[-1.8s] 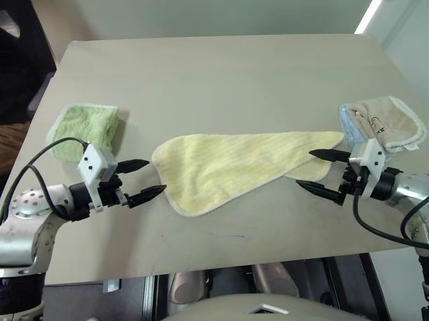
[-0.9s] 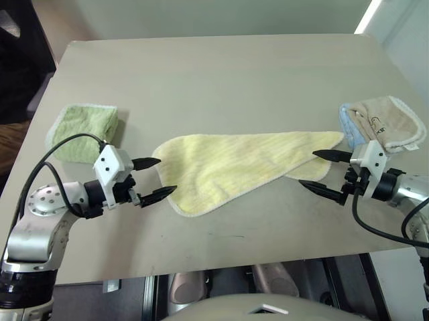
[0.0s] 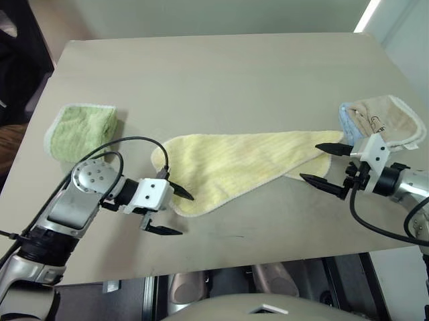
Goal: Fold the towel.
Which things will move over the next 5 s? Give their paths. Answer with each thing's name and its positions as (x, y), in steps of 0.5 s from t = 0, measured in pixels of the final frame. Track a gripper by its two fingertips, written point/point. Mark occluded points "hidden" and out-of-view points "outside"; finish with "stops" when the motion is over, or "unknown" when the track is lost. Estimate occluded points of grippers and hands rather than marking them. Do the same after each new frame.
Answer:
yellow towel: (233, 166) (233, 166) (233, 165) (233, 165) (234, 163) (235, 130) (222, 68) (220, 106) (221, 157) (213, 154) (215, 152)
left gripper: (194, 199)/(182, 233) (189, 205)/(184, 217) (185, 205)/(184, 209) (182, 206)/(182, 210) (182, 199)/(181, 202) (150, 103)/(151, 107) (103, 17)/(105, 20) (107, 82)/(108, 85) (117, 151)/(117, 154) (114, 135)/(115, 138) (126, 133)/(128, 137)
right gripper: (315, 146)/(300, 175) (321, 139)/(304, 167) (337, 128)/(321, 158) (342, 122)/(332, 147) (335, 126)/(332, 138) (346, 105)/(345, 108) (364, 57)/(362, 61) (348, 118)/(346, 123) (333, 183)/(331, 187) (334, 154)/(332, 158) (316, 136)/(314, 140)

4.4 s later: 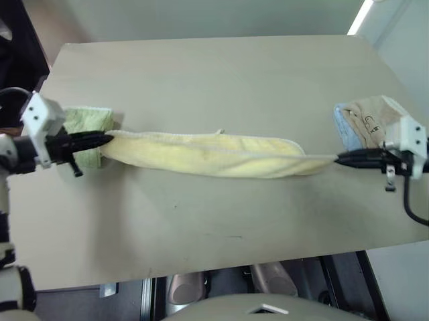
yellow towel: (213, 154) (215, 152) (216, 152) (216, 152) (216, 152) (216, 152) (216, 152) (225, 150) (241, 148) (240, 147) (228, 148)
left gripper: (113, 136)/(113, 138) (125, 133)/(127, 137) (116, 117)/(131, 131) (116, 103)/(139, 126) (144, 113)/(163, 140) (165, 125)/(179, 153) (172, 128)/(185, 157) (176, 127)/(188, 157) (178, 127)/(191, 156) (183, 127)/(196, 155) (181, 129)/(195, 156)
right gripper: (337, 156)/(334, 160) (319, 139)/(317, 142) (323, 120)/(315, 139) (330, 137)/(317, 154) (320, 166)/(311, 167) (311, 173)/(303, 164) (304, 169)/(294, 153) (308, 163)/(300, 148) (320, 149)/(316, 144) (291, 136)/(290, 134) (258, 140)/(257, 140)

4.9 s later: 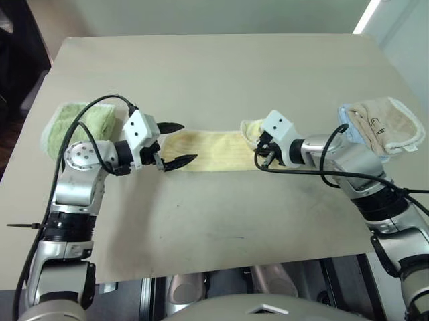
yellow towel: (229, 148) (228, 148) (227, 148) (227, 148) (227, 148) (228, 148) (216, 148) (214, 144) (223, 140) (227, 147) (227, 147)
left gripper: (184, 126)/(198, 155) (168, 137)/(184, 157) (152, 148)/(170, 159) (145, 164)/(164, 165) (166, 167)/(178, 156) (172, 163)/(177, 144) (157, 149)/(160, 142) (183, 141)/(184, 139) (243, 136)/(245, 136) (249, 140)/(259, 156) (225, 119)/(239, 133)
right gripper: (257, 140)/(257, 140) (258, 138)/(257, 138) (258, 136)/(257, 135) (257, 138)/(256, 137) (249, 131)/(248, 129) (249, 119)/(248, 117) (255, 125)/(253, 124) (268, 133)/(267, 132) (287, 136)/(286, 135) (291, 136)/(290, 134) (276, 130)/(275, 129)

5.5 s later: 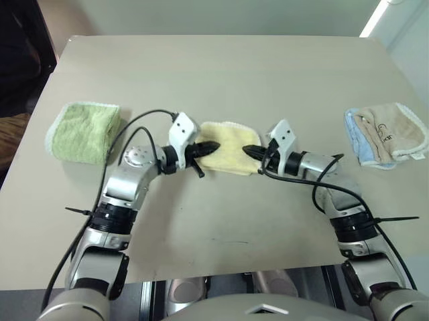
yellow towel: (227, 148) (227, 148) (227, 148) (229, 148) (232, 148) (233, 148) (236, 148) (240, 149) (235, 141) (175, 95) (50, 59)
left gripper: (219, 144)/(220, 145) (214, 132)/(216, 133) (190, 131)/(192, 129) (197, 143)/(200, 140) (209, 155)/(214, 151) (199, 145)/(203, 141) (216, 157)/(221, 153) (220, 159)/(226, 155) (214, 153)/(219, 149) (163, 101)/(165, 97) (52, 72)/(51, 67)
right gripper: (243, 149)/(242, 148) (245, 144)/(244, 142) (261, 130)/(260, 129) (263, 128)/(262, 126) (263, 127)/(262, 126) (263, 127)/(261, 126) (260, 129)/(259, 127) (261, 130)/(260, 128) (263, 128)/(262, 126) (275, 117)/(273, 115) (284, 105)/(283, 103)

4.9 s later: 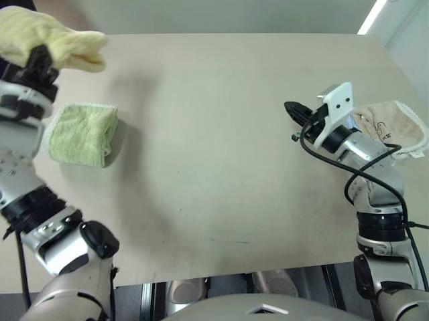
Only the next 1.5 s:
yellow towel: (46, 41) (67, 131) stops
left gripper: (44, 51)/(43, 45) (85, 159)/(84, 154) (97, 161)/(106, 158) (116, 162)/(139, 169)
right gripper: (286, 105)/(284, 103) (280, 107)/(279, 105) (272, 114)/(271, 112) (265, 124)/(263, 122)

